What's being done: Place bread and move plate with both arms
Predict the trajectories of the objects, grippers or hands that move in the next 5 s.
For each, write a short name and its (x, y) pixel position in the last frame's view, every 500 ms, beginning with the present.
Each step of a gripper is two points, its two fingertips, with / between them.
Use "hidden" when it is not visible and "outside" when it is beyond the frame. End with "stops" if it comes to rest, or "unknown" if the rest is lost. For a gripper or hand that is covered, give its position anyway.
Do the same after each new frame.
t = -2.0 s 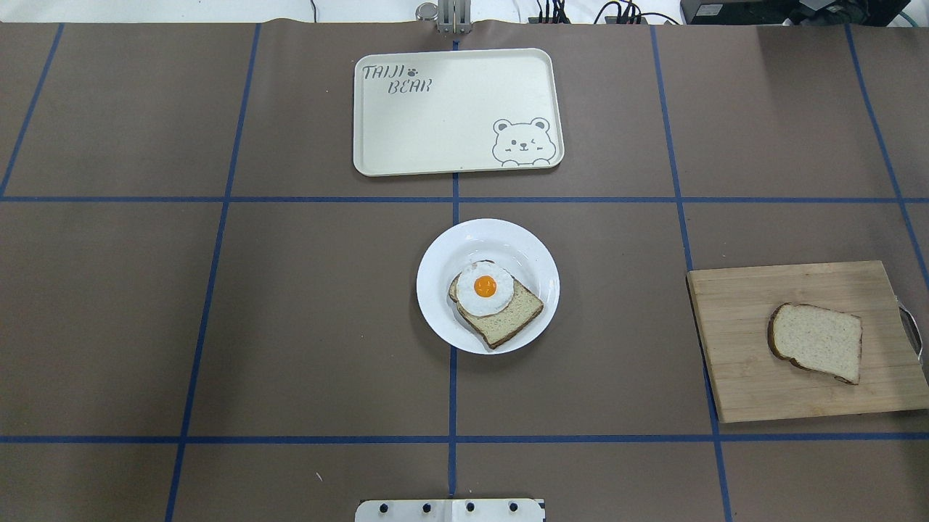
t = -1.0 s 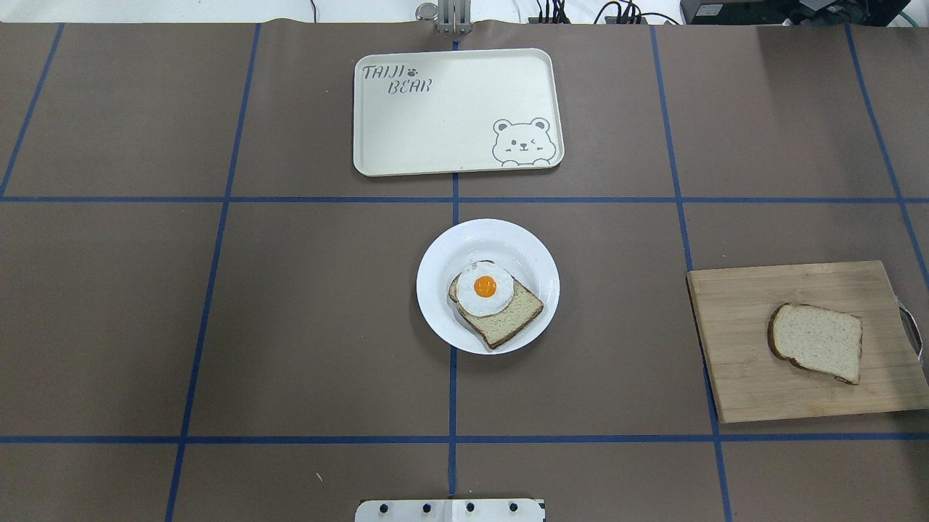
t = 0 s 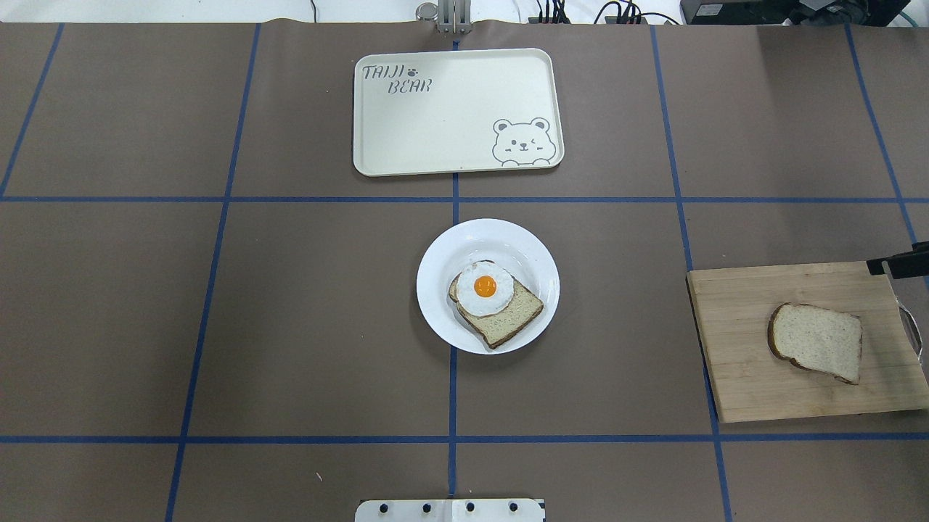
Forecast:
plain bread slice: (817, 342) (817, 342) (817, 342) (817, 342) (813, 342) (810, 345) (811, 337) (813, 328) (814, 319) (763, 255) (665, 215)
robot's right gripper: (869, 269)/(911, 254) (849, 302)/(894, 305) (833, 317)/(870, 324) (838, 327)/(871, 333) (835, 330)/(857, 333) (838, 335)/(847, 336) (842, 338)/(845, 338) (848, 333)/(850, 333) (858, 303)/(859, 303) (807, 236)/(808, 237) (710, 201)/(711, 202)

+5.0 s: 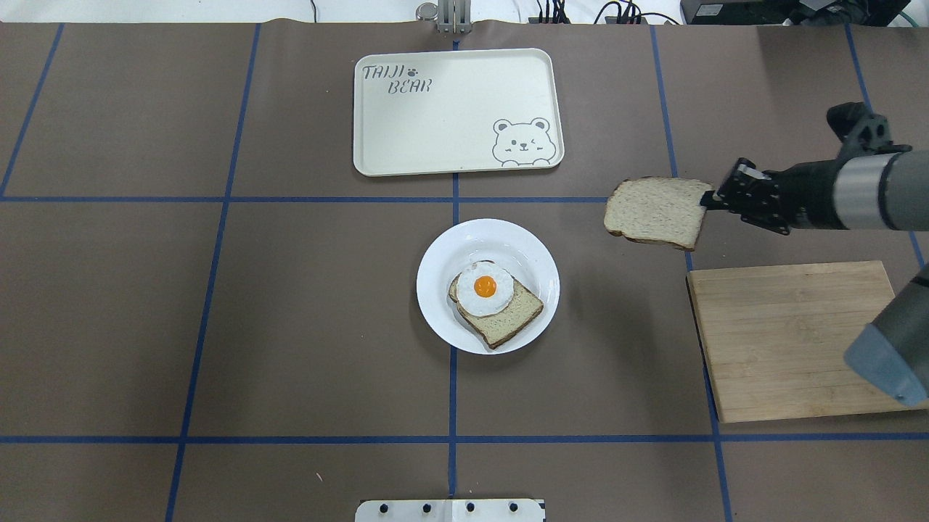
plain bread slice: (658, 212) (555, 233) (508, 279) (491, 300) stops
robot's left gripper: outside outside outside outside outside outside outside outside/(17, 139) (178, 215)/(222, 199) (305, 283)/(348, 265) (382, 314)/(413, 297)
robot's right gripper: (701, 201)/(702, 202) (596, 222)/(597, 224) (547, 277)/(548, 278) (529, 301)/(531, 303) (536, 301)/(540, 304) (539, 257)/(580, 287) (626, 186)/(682, 205) (793, 152)/(855, 152) outside outside outside

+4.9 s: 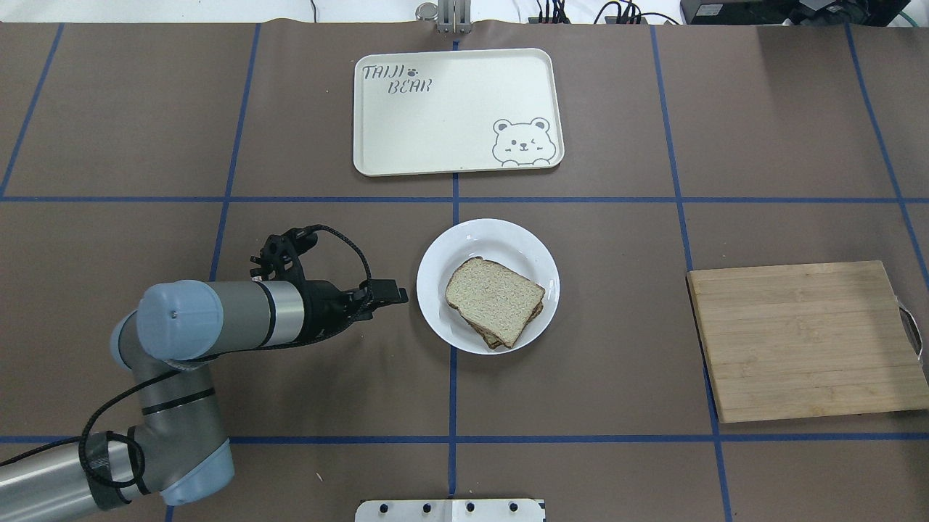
plain bread slice: (495, 299) (496, 299) (497, 299) (498, 299) (498, 299) (503, 297) (508, 300) (515, 271) (517, 234) (485, 141) (471, 78)
round white plate: (488, 286) (488, 286) (490, 286) (491, 286) (491, 286) (495, 284) (499, 285) (505, 259) (506, 226) (476, 139) (458, 78)
bread slice with fried egg: (495, 304) (496, 304) (498, 304) (499, 304) (499, 304) (503, 303) (508, 304) (515, 278) (517, 243) (486, 153) (470, 90)
robot's left gripper: (371, 311)/(405, 294) (406, 314)/(426, 302) (427, 313)/(439, 306) (434, 315)/(444, 309) (436, 316)/(446, 310) (442, 315)/(449, 310) (449, 312)/(451, 311) (456, 309)/(458, 307) (460, 265)/(462, 264) (438, 171)/(439, 169) (434, 117)/(434, 115)

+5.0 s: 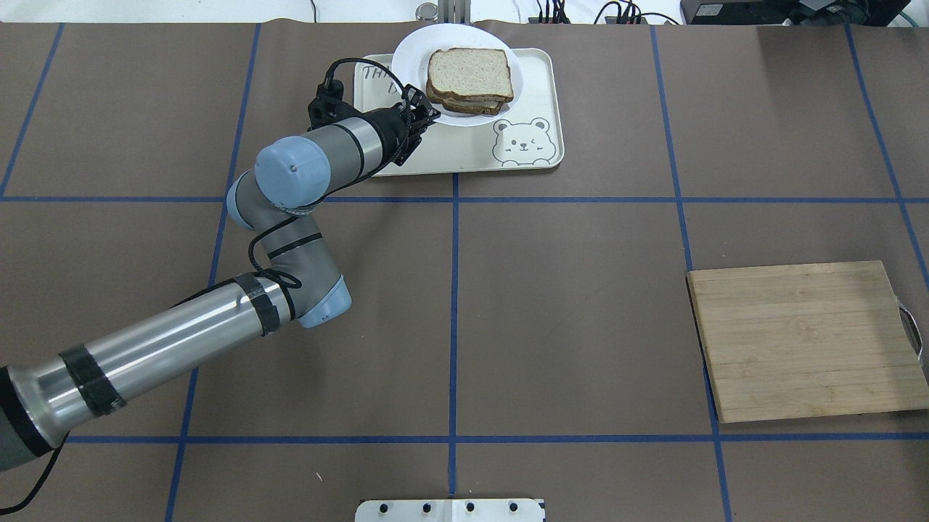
round white plate: (457, 74) (452, 77) (457, 96) stops
bread slice with fried egg: (469, 86) (463, 88) (470, 103) stops
robot's left gripper: (433, 116)/(434, 114) (431, 115)/(432, 113) (445, 146)/(454, 126) (422, 169)/(449, 131) (380, 179)/(428, 163) (236, 144)/(296, 157) (22, 95)/(85, 125) outside outside outside outside

